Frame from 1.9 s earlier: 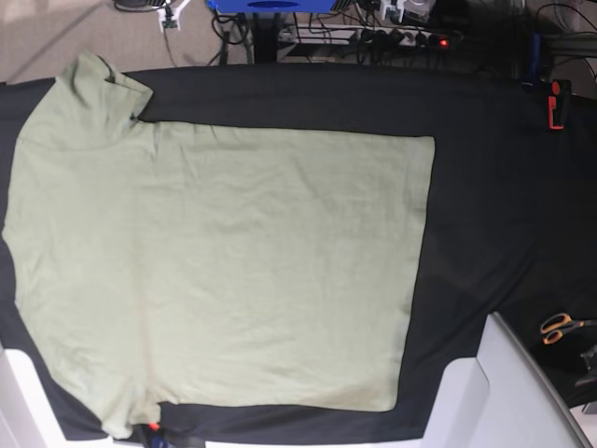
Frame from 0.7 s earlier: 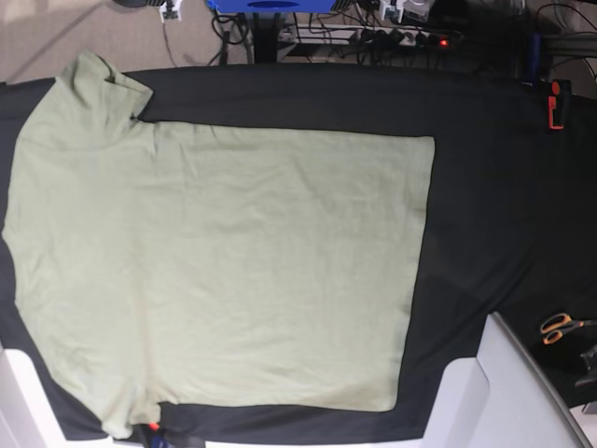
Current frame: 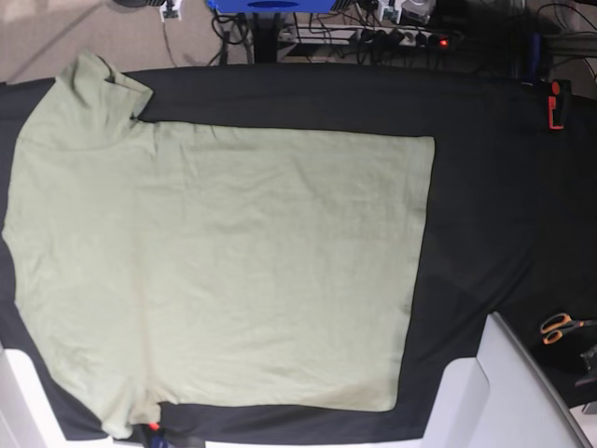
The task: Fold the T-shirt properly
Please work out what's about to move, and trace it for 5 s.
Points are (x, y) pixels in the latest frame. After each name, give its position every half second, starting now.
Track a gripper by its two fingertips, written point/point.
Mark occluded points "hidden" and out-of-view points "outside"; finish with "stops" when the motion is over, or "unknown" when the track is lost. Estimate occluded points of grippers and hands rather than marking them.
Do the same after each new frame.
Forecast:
robot's right gripper: outside (183, 7)/(182, 7) (183, 40)/(182, 40) (182, 77)/(181, 77) (183, 8)/(182, 8) (184, 46)/(183, 46) (188, 45)/(187, 45) (181, 20)/(180, 20) (194, 26)/(194, 27) (195, 6)/(195, 6) outside

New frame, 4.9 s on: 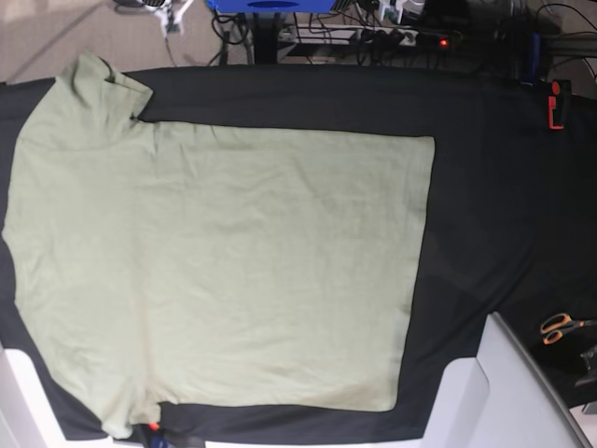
robot's left gripper: outside outside outside (458, 56)/(457, 56) (503, 130)/(481, 128) (498, 155)/(478, 151) (492, 144)/(472, 142) (466, 130)/(446, 128) (440, 127)/(420, 127) (442, 129)/(416, 132) (444, 152)/(410, 163)
robot's right gripper: outside outside outside (101, 76)/(95, 76) (82, 177)/(48, 168) (44, 145)/(28, 119) (52, 127)/(34, 102) (80, 115)/(72, 108) (83, 108)/(82, 108) stops

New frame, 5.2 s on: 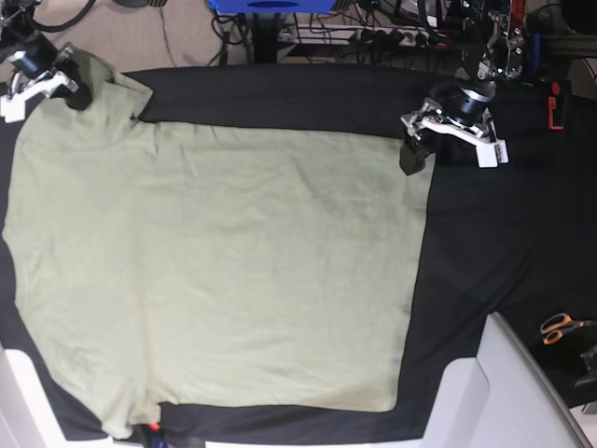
light green T-shirt: (207, 259) (207, 259) (208, 257) (208, 256) (221, 235) (223, 240) (222, 258) (224, 273) (224, 287) stops
robot's left gripper: (441, 152)/(407, 163) (419, 159)/(386, 168) (388, 153)/(387, 153) (394, 149)/(393, 149) (413, 127)/(412, 127) (401, 135)/(400, 136) (394, 183)/(393, 183) (385, 203)/(384, 203) (388, 232)/(387, 232) (384, 237)/(383, 237) (387, 246)/(386, 246)
robot's right gripper: (80, 108)/(80, 107) (80, 110)/(80, 110) (80, 110)/(80, 110) (73, 114)/(73, 114) (68, 95)/(68, 95) (64, 140)/(64, 139) (60, 181)/(60, 181) (69, 217)/(69, 216) (57, 247)/(57, 247) (78, 266)/(77, 266) (86, 284)/(86, 283)

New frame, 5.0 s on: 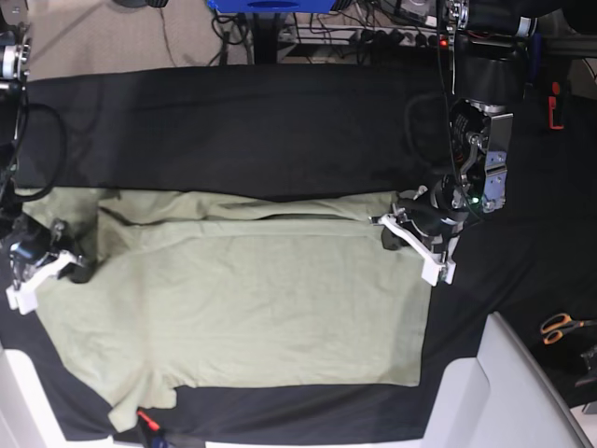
robot's left gripper: (387, 246)/(386, 246) (382, 256)/(381, 256) (384, 263)/(383, 262) (417, 281)/(366, 282) (446, 248)/(403, 248) (437, 222)/(396, 221) (421, 206)/(381, 207) (428, 199)/(388, 213) (458, 185)/(422, 207) (434, 213)/(396, 234) (420, 220)/(396, 235)
robot's right gripper: (86, 284)/(86, 283) (89, 293)/(89, 293) (92, 298)/(91, 298) (96, 320)/(63, 304) (14, 228)/(5, 191) (17, 230)/(17, 194) (35, 223)/(34, 209) (41, 212)/(41, 211) stops

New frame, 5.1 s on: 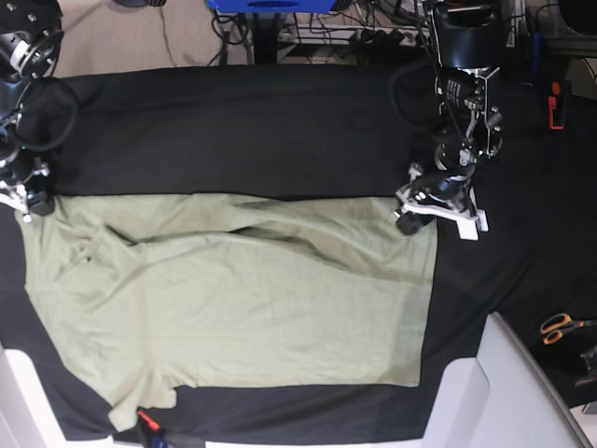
light green T-shirt: (226, 293) (227, 285) (235, 264) (236, 248) (236, 225) (236, 207) (240, 201) (242, 196) stops
robot's left gripper: (415, 221)/(403, 230) (420, 218)/(419, 218) (436, 190)/(434, 190) (441, 169)/(439, 170) (441, 143)/(440, 144) (446, 118)/(444, 118) (449, 109)/(448, 109) (448, 99)/(447, 100) (494, 94)/(457, 109) (568, 107)/(556, 118) (551, 113)/(551, 113)
robot's right gripper: (44, 210)/(44, 209) (37, 206)/(37, 206) (35, 199)/(35, 198) (30, 182)/(30, 181) (29, 159)/(29, 159) (29, 135)/(29, 134) (31, 129)/(31, 128) (35, 130)/(32, 123) (28, 144)/(19, 119) (82, 160)/(59, 149) (131, 133)/(108, 120)

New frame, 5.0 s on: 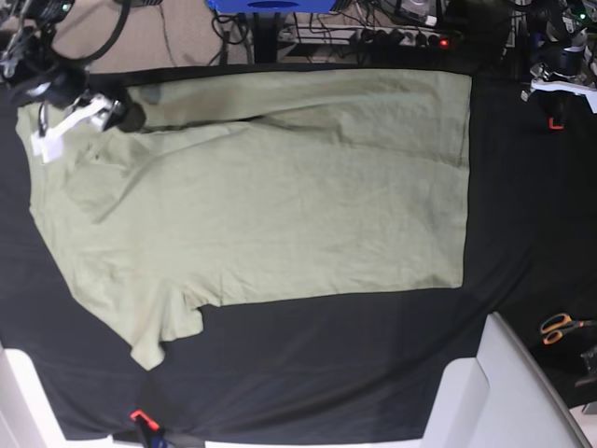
robot's right gripper: (131, 133)/(108, 120) (143, 131)/(123, 116) (141, 140)/(122, 123) (134, 145)/(126, 137) (132, 153)/(132, 153) (141, 190)/(141, 189) (138, 189)/(132, 184) (119, 141)/(99, 120) (121, 146)/(105, 124) (123, 143)/(123, 142) (125, 194)/(125, 193)

